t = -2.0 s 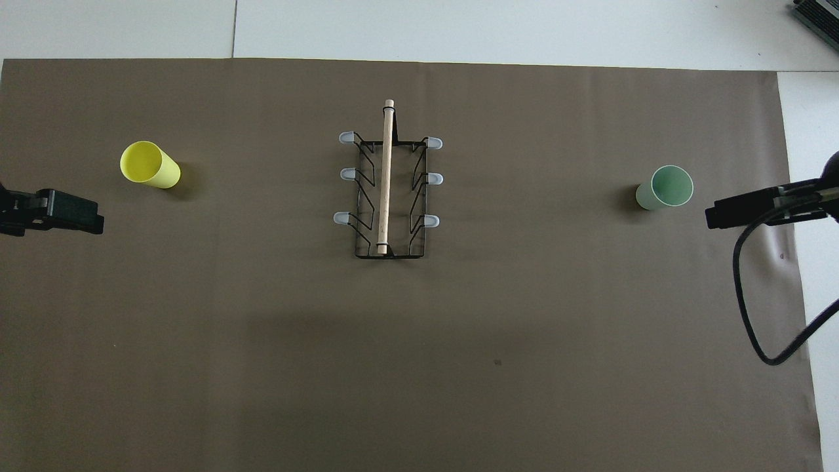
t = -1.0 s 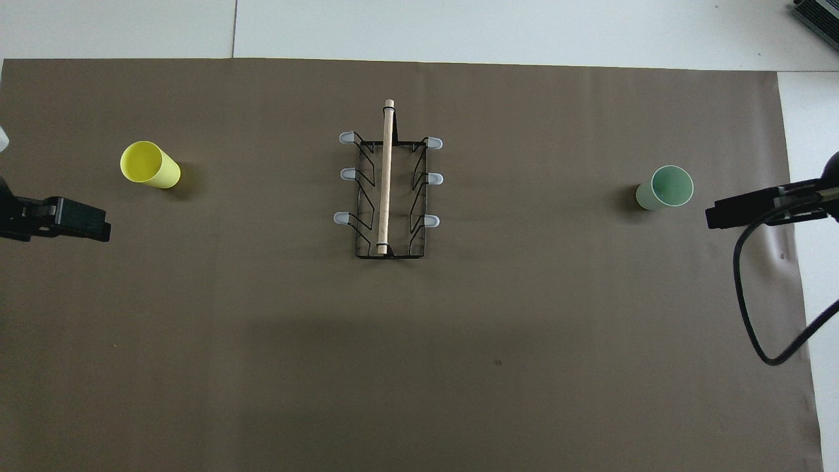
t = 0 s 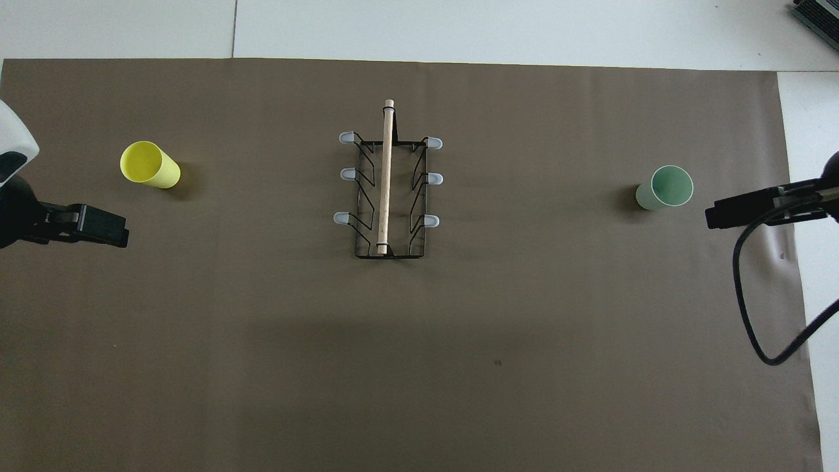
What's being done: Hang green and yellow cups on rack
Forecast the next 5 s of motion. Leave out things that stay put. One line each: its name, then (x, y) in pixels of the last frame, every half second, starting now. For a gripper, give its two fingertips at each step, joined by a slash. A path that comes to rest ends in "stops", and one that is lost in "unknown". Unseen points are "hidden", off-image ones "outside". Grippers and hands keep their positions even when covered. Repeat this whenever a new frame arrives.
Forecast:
robot's left gripper: (120, 238)/(45, 236) (124, 239)/(50, 237) (132, 241)/(59, 237) (143, 245)/(70, 240) (146, 232)/(74, 226) (170, 182)/(109, 180) (131, 183)/(91, 218) (120, 152)/(109, 203) (93, 140)/(103, 186) (99, 149)/(115, 188) (112, 154)/(132, 193)
robot's right gripper: (788, 209)/(713, 218) (803, 209)/(727, 218) (765, 203)/(695, 220) (712, 188)/(651, 216) (668, 170)/(634, 218) (640, 180)/(625, 231) (630, 170)/(641, 220) (600, 180)/(619, 223) (613, 181)/(631, 222) (623, 179)/(642, 219) (639, 174)/(655, 215)

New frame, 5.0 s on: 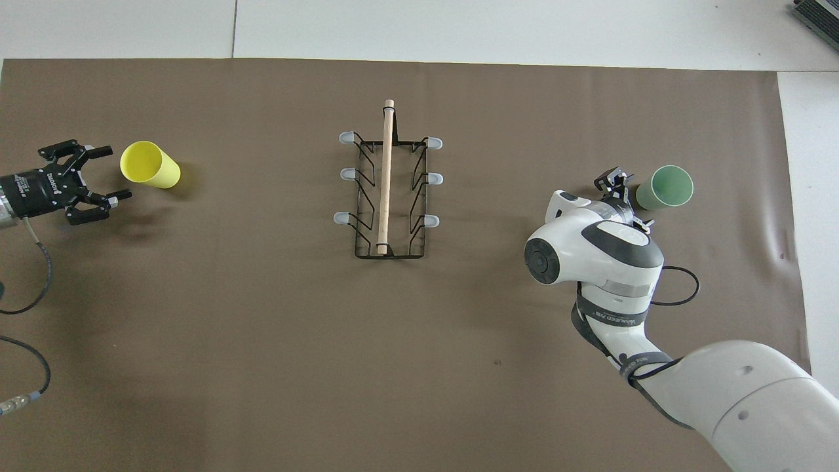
yellow cup: (149, 164) (149, 164) (149, 164) (151, 162) (151, 161) (151, 159) (134, 152) (102, 139) (93, 138) (82, 143) (76, 146)
green cup: (665, 187) (665, 187) (671, 187) (663, 184) (658, 181) hidden hidden (525, 146) (528, 127) (533, 117) (515, 126)
robot's left gripper: (112, 154)/(131, 193) (124, 154)/(146, 192) (127, 151)/(151, 189) (136, 143)/(162, 180) (146, 142)/(172, 179) (156, 142)/(175, 169) (125, 126)/(139, 160) (111, 120)/(110, 158) (99, 111)/(82, 147) (85, 119)/(59, 153) (81, 122)/(49, 154)
robot's right gripper: (638, 174)/(654, 215) (651, 167)/(667, 208) (656, 170)/(669, 199) (648, 166)/(661, 195) (639, 160)/(644, 194) (599, 157)/(589, 193) (551, 149)/(531, 184) (524, 139)/(499, 170) (538, 112)/(514, 143) (529, 104)/(507, 137) (509, 115)/(483, 146)

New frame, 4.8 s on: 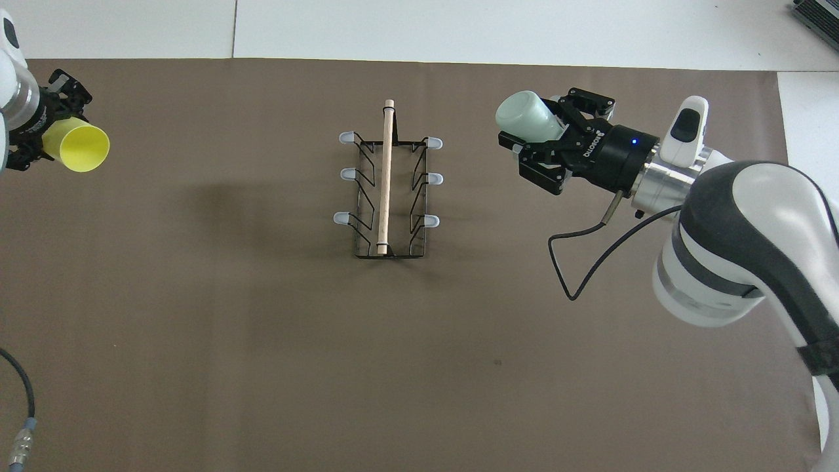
yellow cup: (76, 146) (75, 146) (70, 154) (75, 161) (78, 163) (81, 164) (82, 164) (93, 161) (97, 160) (138, 158) (172, 156)
green cup: (528, 118) (489, 143) (445, 175) (418, 196) (418, 197) (421, 203) (423, 220) stops
robot's left gripper: (78, 121)/(47, 153) (76, 122)/(43, 154) (66, 130)/(33, 161) (74, 139)/(41, 169) (76, 138)/(43, 169) (78, 139)/(45, 169) (80, 139)/(47, 169) (86, 136)/(54, 167) (88, 135)/(55, 166) (135, 142)/(108, 176) (180, 145)/(162, 184)
robot's right gripper: (523, 105)/(498, 138) (472, 139)/(443, 167) (448, 160)/(419, 185) (421, 179)/(392, 203) (422, 180)/(393, 205) (425, 189)/(396, 213) (421, 207)/(396, 231) (427, 208)/(399, 235) (440, 214)/(406, 245) (448, 224)/(414, 253) (481, 214)/(445, 244)

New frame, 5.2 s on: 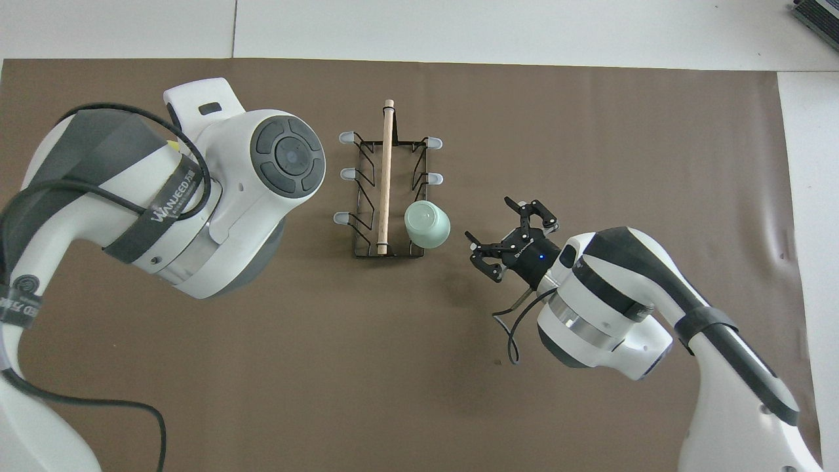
yellow cup: (181, 155) hidden (244, 206) (295, 216) (318, 216) (321, 212) (321, 213) (332, 214) (346, 215) (347, 219) hidden
robot's left gripper: (194, 149)/(177, 189) (212, 167)/(197, 209) (240, 183)/(226, 226) (296, 195)/(280, 236) (318, 197)/(300, 234) (320, 192)/(303, 230) (319, 194)/(302, 230) (328, 195)/(310, 231) (336, 191)/(313, 240) (319, 177)/(298, 229) (243, 132)/(222, 194)
robot's right gripper: (509, 198)/(474, 231) (567, 158)/(537, 199) (612, 141)/(595, 188) (654, 138)/(655, 184) (694, 129)/(708, 177) (700, 128)/(707, 190) (676, 160)/(666, 221) (679, 204)/(644, 248) (684, 242)/(632, 275) (709, 238)/(653, 264) (722, 216)/(659, 230)

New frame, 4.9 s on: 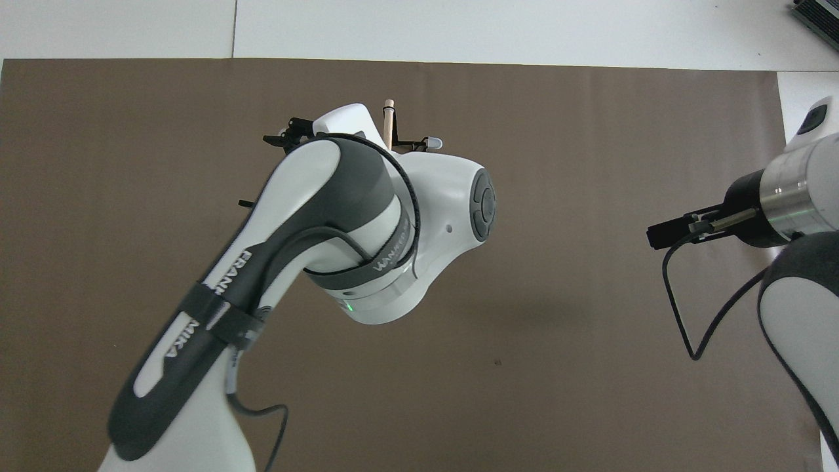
robot's left gripper: (266, 142)/(246, 201) (182, 104)/(157, 165) (155, 87)/(119, 140) (153, 104)/(97, 132) (111, 172)/(41, 176) (90, 221)/(12, 224) (84, 238)/(3, 240) (85, 245)/(6, 246) (80, 241)/outside stops
robot's right gripper: (716, 222)/(654, 237) (725, 205)/(663, 217) (744, 206)/(679, 219) (750, 200)/(684, 213) (746, 202)/(679, 213) (751, 204)/(682, 206) (763, 203)/(695, 206) (766, 203)/(697, 207) (767, 204)/(698, 207) (779, 200)/(709, 203) (823, 202)/(752, 200)

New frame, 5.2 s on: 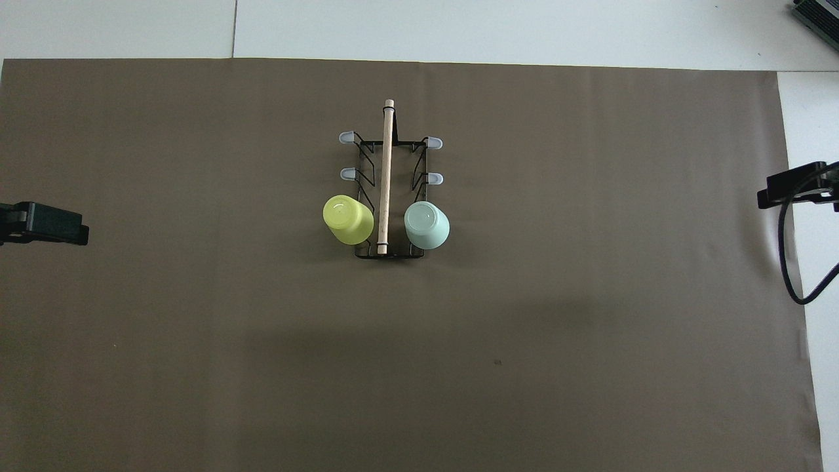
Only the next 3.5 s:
robot's left gripper: (79, 235)/outside (78, 236)/outside (60, 250)/outside (51, 250)/outside (51, 250)/outside (51, 250)/outside (52, 253)/outside (67, 253)/outside

